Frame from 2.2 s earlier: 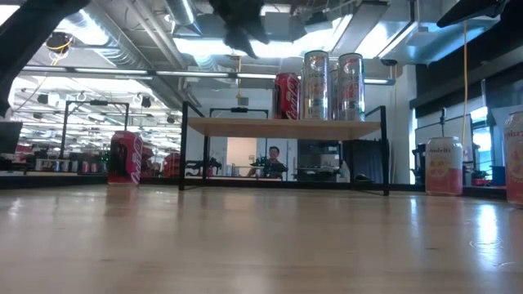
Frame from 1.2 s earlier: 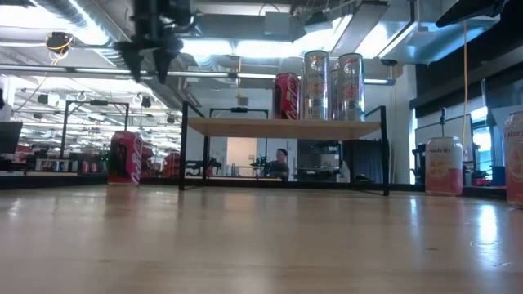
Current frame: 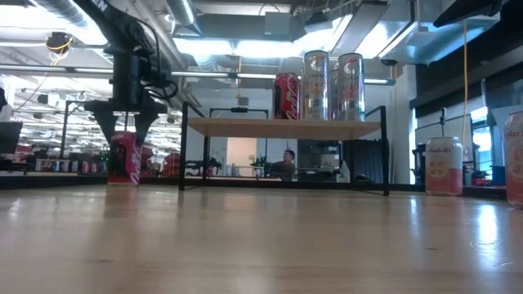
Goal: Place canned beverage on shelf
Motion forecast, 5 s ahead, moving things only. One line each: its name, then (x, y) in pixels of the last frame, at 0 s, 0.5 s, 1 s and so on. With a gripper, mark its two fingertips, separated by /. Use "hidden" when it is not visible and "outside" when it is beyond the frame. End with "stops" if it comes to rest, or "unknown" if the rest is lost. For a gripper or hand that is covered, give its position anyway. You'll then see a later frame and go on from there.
red Coca-Cola can: (125, 158) (126, 158) (157, 110) (188, 62) (235, 56) (221, 140) (226, 144) stops
robot's left gripper: (112, 146)/(138, 147) (115, 145)/(131, 145) (120, 99)/(130, 88) (168, 58)/(178, 27) (226, 53)/(226, 16) (226, 121)/(208, 106) (230, 123)/(212, 108) (230, 81)/(224, 56) (205, 32)/(237, 13) (224, 26)/outside (226, 65)/(282, 36)
robot's right gripper: outside/(434, 25) outside/(434, 25) outside/(437, 25) outside/(423, 10) outside/(419, 35) outside/(415, 39) outside/(416, 39) outside/(416, 38) outside/(419, 42) (444, 1)/(415, 41) outside/(430, 28)

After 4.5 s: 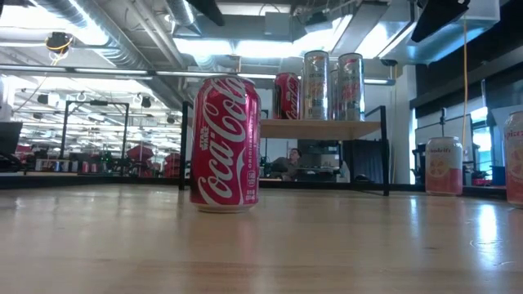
red Coca-Cola can: (226, 144) (225, 144) (225, 144) (225, 145) (225, 145) (230, 145) (267, 91) (242, 128) (211, 174) (212, 175) (226, 175)
robot's left gripper: (224, 26)/outside (226, 65)/(282, 36) (224, 85)/(287, 57) (212, 70)/(271, 44) (202, 98)/(264, 80) (189, 147)/(248, 133) (249, 82)/(278, 69) (275, 50)/(292, 38) (210, 115)/(225, 104) (201, 167)/(211, 164) (218, 170)/(228, 165)
robot's right gripper: (444, 1)/(415, 41) outside/(430, 28) outside/(433, 31) outside/(430, 30) outside/(432, 28) outside/(429, 25) outside/(426, 0) outside outside/(411, 3) outside/(412, 7) outside/(413, 9)

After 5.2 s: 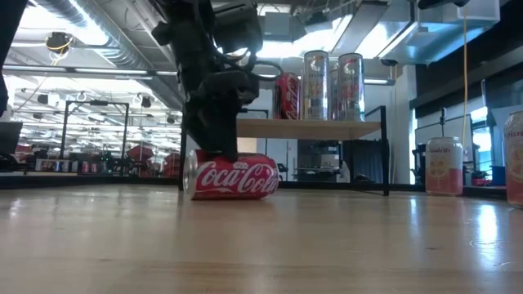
red Coca-Cola can: (231, 175) (225, 173) (230, 171) hidden hidden hidden hidden hidden (263, 90) (247, 131) (256, 140)
robot's left gripper: (217, 171)/(228, 166) (207, 189)/(225, 188) (240, 149)/(262, 132) outside outside outside outside outside outside outside outside
robot's right gripper: outside/(420, 7) outside/(426, 15) outside/(431, 14) outside outside outside outside outside (227, 90)/(244, 106) (214, 147)/(233, 156) (211, 157)/(238, 168)

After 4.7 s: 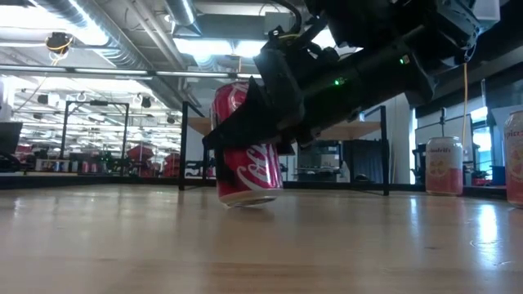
red Coca-Cola can: (246, 144) (265, 136) (280, 134) (276, 149) (276, 149) (276, 149) (274, 149) (272, 149) (273, 70) (280, 49) (286, 73)
robot's left gripper: outside outside outside (226, 35)/outside (254, 107)/(291, 78) (265, 120)/(308, 89) (259, 129)/(301, 105) (269, 130)/(296, 116) (277, 35)/(282, 2) (281, 29)/(285, 6) (285, 73)/(289, 57)
robot's right gripper: (213, 151)/(232, 160) (213, 129)/(232, 146) (262, 49)/(272, 80) outside/(323, 37) outside/(381, 32) (418, 11)/(398, 46) (420, 13)/(398, 47) (418, 10)/(398, 46) (407, 15)/(393, 47) (389, 19)/(376, 50) (392, 50)/(381, 72)

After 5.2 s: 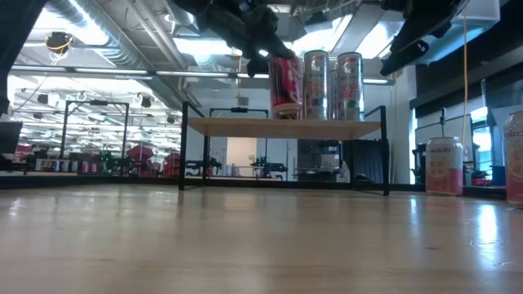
pink and white Spindrift can: (521, 159) (521, 159) (521, 159) (521, 159) (521, 159) (521, 159) (521, 159) (521, 159) (521, 159) (495, 144) (375, 100)
robot's left gripper: (288, 75)/(291, 60) (288, 83)/(291, 71) (288, 84)/(292, 73) (289, 83)/(294, 69) (280, 56)/(288, 43) (272, 33)/(282, 6) (280, 45)/(291, 11) (279, 44)/(292, 7) (279, 44)/(291, 8) (255, 32)/outside (208, 11)/outside
robot's right gripper: (390, 52)/(382, 74) (389, 57)/(383, 77) (392, 59)/(386, 79) (392, 58)/(386, 79) (392, 58)/(386, 78) (457, 44)/(452, 70) (520, 92)/outside outside outside outside (377, 64)/(370, 78)

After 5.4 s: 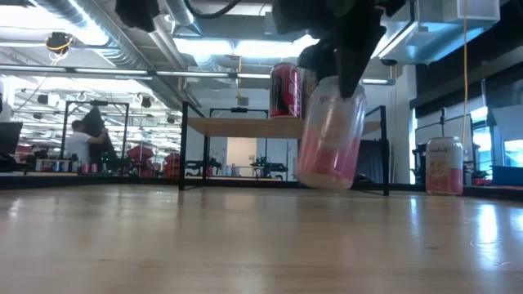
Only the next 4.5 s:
pink and white Spindrift can: (332, 134) (329, 143) (326, 151) (326, 151) (326, 151) (326, 151) (326, 151) (326, 151) (316, 90) (265, 42)
robot's left gripper: (154, 31)/outside (164, 24)/outside (181, 26)/outside (262, 63)/(277, 10) (313, 34)/outside (316, 26)/outside (331, 82)/(363, 48) (321, 127)/(350, 110) (314, 128)/(338, 111) (261, 23)/(272, 2)
robot's right gripper: (343, 98)/(328, 108) (341, 116)/(324, 124) (349, 51)/(327, 81) outside/(390, 21) outside/(436, 12) outside/(442, 12) outside/(440, 19) outside/(441, 20) outside/(436, 19) (409, 21)/(406, 35)

